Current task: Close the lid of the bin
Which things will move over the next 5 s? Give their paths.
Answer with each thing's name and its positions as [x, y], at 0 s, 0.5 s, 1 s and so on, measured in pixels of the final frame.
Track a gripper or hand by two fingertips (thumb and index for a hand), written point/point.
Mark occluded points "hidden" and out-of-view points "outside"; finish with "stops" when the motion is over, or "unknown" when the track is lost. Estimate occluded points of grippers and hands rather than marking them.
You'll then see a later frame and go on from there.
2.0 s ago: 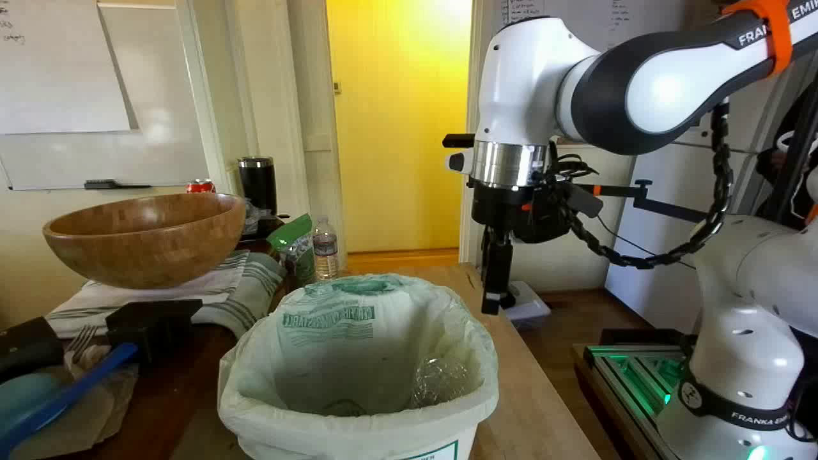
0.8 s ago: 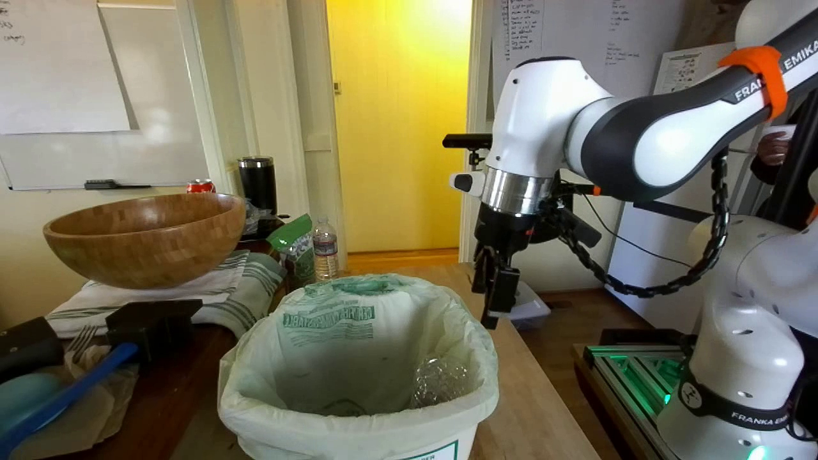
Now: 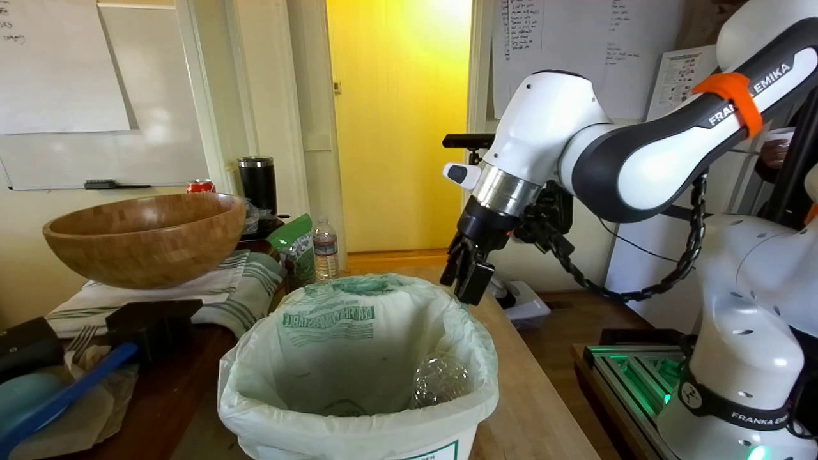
white bin with liner: [358, 381] [358, 381] [358, 380] [359, 375] [362, 371] [362, 370] [363, 367] [367, 364] stops
human hand: [776, 139]/[781, 148] [779, 145]/[785, 153] [773, 144]/[780, 153] [770, 143]/[779, 153] [768, 147]/[777, 158] [765, 159]/[774, 169] [760, 164]/[769, 174] [757, 158]/[769, 167] [754, 172]/[766, 182] [750, 176]/[763, 185] [750, 178]/[762, 188]
gripper: [444, 286]/[450, 317] [444, 298]/[450, 329] [444, 305]/[449, 335] [436, 287]/[433, 315] [435, 276]/[430, 304] [442, 286]/[436, 315] [440, 297]/[423, 320] [432, 298]/[408, 314] [436, 301]/[410, 314] [436, 317]/[413, 324] [418, 316]/[407, 316]

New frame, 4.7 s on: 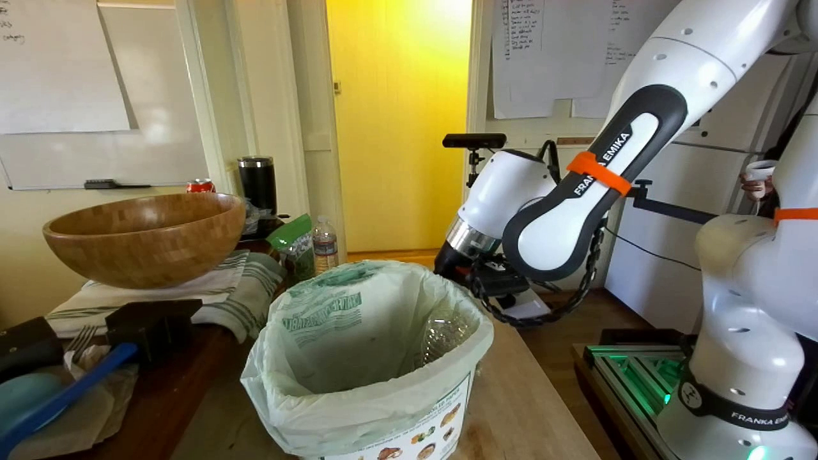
white bin with liner: [367, 363] [367, 361] [367, 359] [363, 363] [356, 371] [350, 378] stops
human hand: [749, 178]/[762, 187] [750, 179]/[763, 189] [751, 181]/[764, 191] [758, 175]/[768, 185] [769, 164]/[775, 175] [777, 155]/[780, 165] [777, 150]/[781, 160] [777, 146]/[783, 155] [779, 148]/[783, 157] [780, 158]/[783, 166] [779, 161]/[783, 168]
gripper: [428, 321]/[412, 324] [408, 307]/[401, 307] [403, 298]/[391, 298] [424, 320]/[394, 323] [446, 343]/[419, 356] [448, 344]/[427, 364] [447, 345]/[433, 369] [441, 329]/[431, 356] [431, 310]/[422, 339] [428, 310]/[417, 339] [416, 302]/[401, 327]

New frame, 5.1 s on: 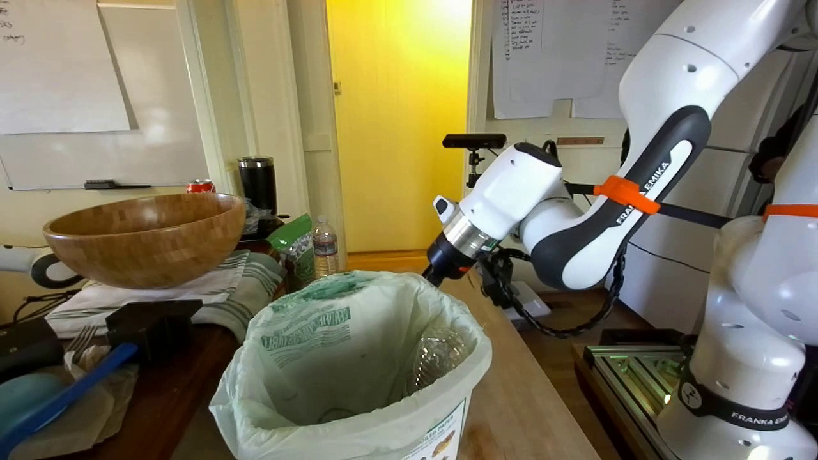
white bin with liner: [351, 377] [353, 376] [354, 375] [355, 374] [355, 374] [355, 374] [355, 374] [355, 374] [355, 374] [354, 374] [339, 360]
human hand: [778, 161]/[782, 169] [771, 161]/[778, 170] [764, 161]/[775, 171] [760, 156]/[771, 168] [759, 156]/[754, 167] [757, 158]/[752, 169] [757, 163]/[752, 173] [757, 169]/[753, 177] outside outside outside
gripper: [415, 295]/[399, 319] [420, 278]/[403, 301] [423, 275]/[408, 303] [426, 280]/[412, 310] [426, 275]/[413, 306] [421, 267]/[415, 300] [418, 275]/[420, 309] [419, 298]/[430, 334] [404, 303]/[419, 340] [392, 313]/[403, 341] [384, 301]/[387, 311]

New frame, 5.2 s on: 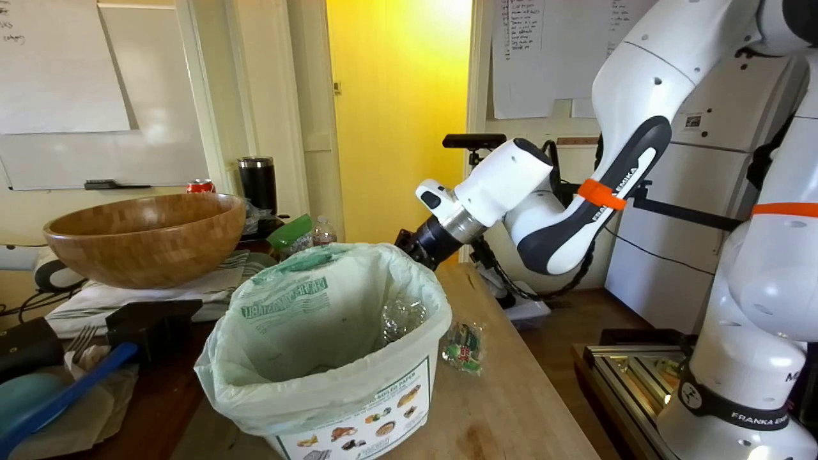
white bin with liner: [330, 351] [321, 349] [312, 346] [305, 345] [304, 347] [302, 350] [301, 352] [300, 354] [299, 359] [293, 369] [285, 381]
green bin lid: hidden hidden hidden [343, 305] [344, 297] [345, 289] [345, 278] [345, 265] [341, 249] [332, 241] [323, 235]
gripper: [384, 284]/[387, 292] [393, 265]/[395, 271] [401, 291]/[403, 296] [405, 304]/[407, 309] [405, 297]/[407, 302] [403, 283]/[406, 288] [406, 267]/[409, 272] [406, 248]/[410, 253] [407, 230]/[411, 233] [398, 211]/[402, 214] [382, 207]/[387, 209]

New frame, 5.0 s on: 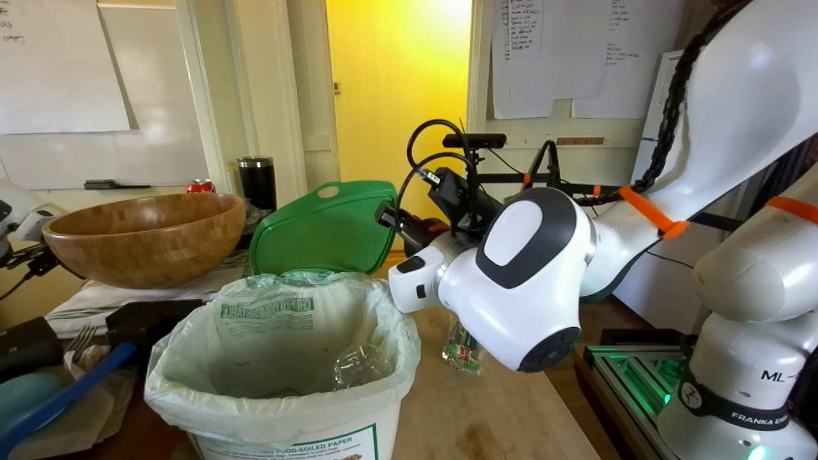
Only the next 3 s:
white bin with liner: [285, 381] [283, 386] [283, 391] [284, 394] stops
green bin lid: [323, 235] [326, 235] [331, 232] [335, 227] [335, 224] [331, 220] [330, 218]
gripper: [382, 207]/[387, 209] [386, 209]/[391, 211] [391, 203]/[397, 204] [393, 197]/[399, 198] [392, 194]/[398, 194] [388, 190]/[395, 189] [386, 189]/[393, 187]

